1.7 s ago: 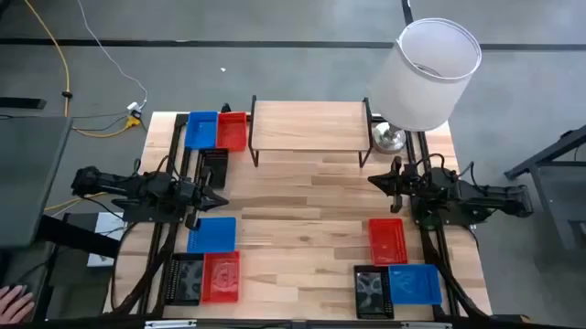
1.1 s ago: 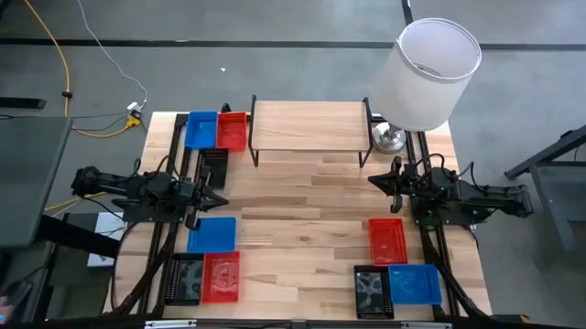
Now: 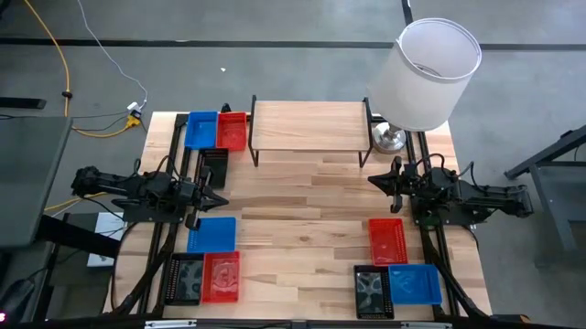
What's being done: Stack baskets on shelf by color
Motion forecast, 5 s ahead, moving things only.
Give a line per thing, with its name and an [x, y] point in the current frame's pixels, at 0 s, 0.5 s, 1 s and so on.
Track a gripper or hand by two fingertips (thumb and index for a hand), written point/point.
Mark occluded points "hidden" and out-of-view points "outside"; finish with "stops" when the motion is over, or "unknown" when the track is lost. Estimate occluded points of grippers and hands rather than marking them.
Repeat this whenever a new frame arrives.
robot's left gripper: [228, 203]/[228, 203] [228, 203]/[228, 203] [228, 203]/[228, 203] [228, 203]/[228, 203] [228, 203]/[228, 203] [228, 203]/[228, 203] [228, 203]/[228, 203] [228, 203]/[228, 203] [228, 203]/[228, 203] [228, 200]/[228, 200] [234, 183]/[234, 190]

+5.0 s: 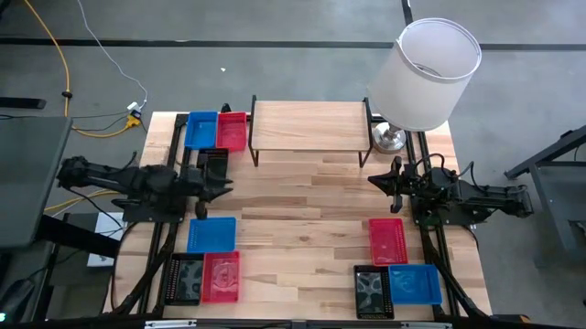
black plastic basket: [211, 168] [211, 168] [211, 168] [211, 168] [211, 168] [211, 168] [208, 165] [224, 159] [262, 138] [271, 123] [270, 120]
robot's left gripper: [234, 183]/[234, 190] [228, 182]/[231, 193] [211, 176]/[211, 187] [215, 178]/[214, 189] [214, 179]/[213, 189] [215, 180]/[213, 189] [207, 185]/[207, 185] [224, 187]/[224, 187] [268, 163]/[268, 163] [273, 145]/[273, 145] [272, 143]/[272, 144]

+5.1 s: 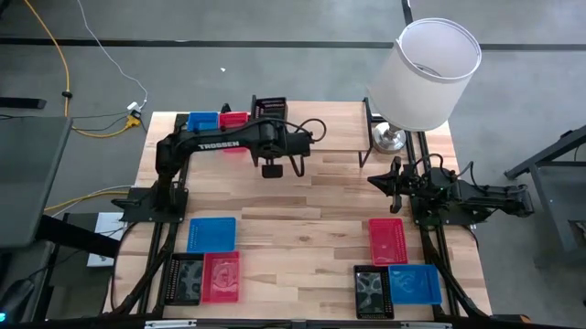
hand on the left: outside outside outside outside [251, 327]/[257, 316] [251, 326]/[259, 314] [249, 324]/[257, 308] [247, 323]/[254, 304] outside outside outside
robot's left gripper: [272, 144]/[272, 144] [271, 145]/[271, 148] [271, 138]/[271, 146] [276, 139]/[277, 147] [303, 120]/[303, 120] [298, 115]/[298, 115] [299, 122]/[299, 122] [295, 113]/[295, 113] [286, 99]/[286, 99] [270, 156]/[270, 156] [265, 155]/[265, 155]

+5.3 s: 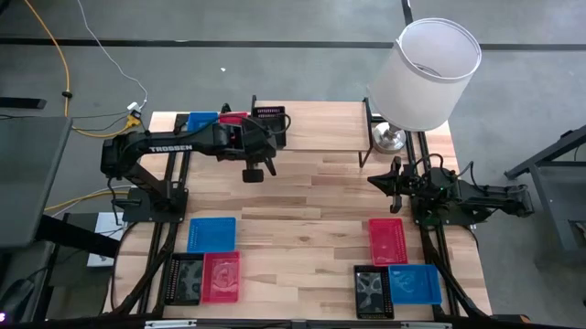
hand on the left: outside outside outside [250, 326]/[257, 312] [235, 322]/[243, 307] [233, 320]/[241, 304] [229, 319]/[236, 300] [224, 320]/[233, 300] outside outside outside
robot's left gripper: [262, 150]/[262, 150] [265, 155]/[265, 155] [296, 135]/[296, 135] [300, 114]/[300, 114] [290, 115]/[290, 115] [288, 114]/[288, 114] [285, 109]/[285, 109] [282, 105]/[282, 105] [295, 131]/[295, 131] [262, 172]/[262, 172] [244, 186]/[244, 186]

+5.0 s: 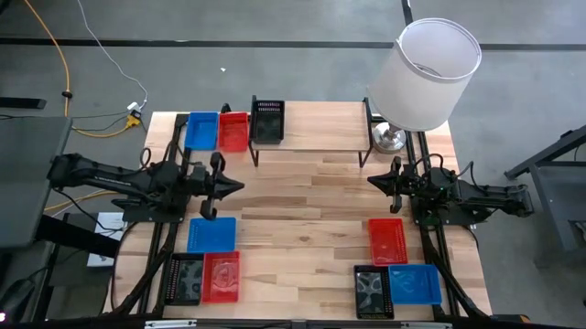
robot's left gripper: [244, 186]/[244, 186] [239, 196]/[239, 196] [235, 205]/[235, 205] [237, 206]/[237, 206] stops
robot's right gripper: [368, 179]/[368, 179] [372, 172]/[372, 172] [375, 195]/[375, 195] [337, 240]/[337, 240] [344, 260]/[345, 255] [361, 278]/[362, 267] [360, 274]/[361, 263] [356, 273]/[357, 262] [359, 265]/[361, 255] [358, 265]/[360, 255] [359, 261]/[359, 260]

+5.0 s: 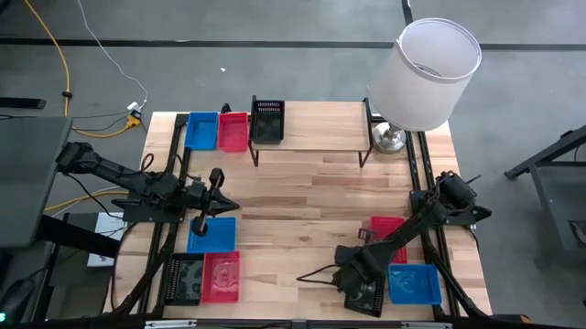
black plastic basket: [366, 289] [333, 276] [312, 266] [314, 260] [321, 252] [321, 245] [314, 238] [308, 236] [300, 218] [277, 162] [273, 124]
robot's right gripper: [359, 261]/[359, 260] [322, 254]/[322, 253] [304, 242]/[304, 242] [305, 241]/[305, 241] [318, 233]/[318, 233] [325, 218]/[325, 218] [319, 214]/[319, 214] [315, 212]/[315, 212] [312, 196]/[312, 196] [289, 128]/[289, 128] [272, 102]/[272, 102]

